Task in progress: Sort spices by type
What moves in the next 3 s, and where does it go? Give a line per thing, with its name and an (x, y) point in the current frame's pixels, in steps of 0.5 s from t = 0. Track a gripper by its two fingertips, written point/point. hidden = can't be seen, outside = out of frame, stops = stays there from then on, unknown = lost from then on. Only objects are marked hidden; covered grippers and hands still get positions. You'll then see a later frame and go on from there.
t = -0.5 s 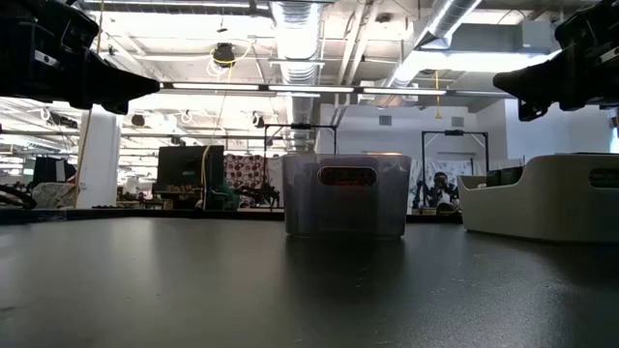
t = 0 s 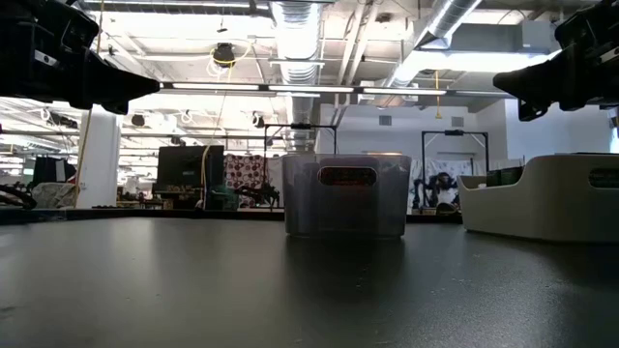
robot's left gripper: (152, 97)/(152, 97) (152, 97)/(152, 97) (150, 96)/(150, 96) (123, 86)/(123, 86) (111, 82)/(111, 82) stops

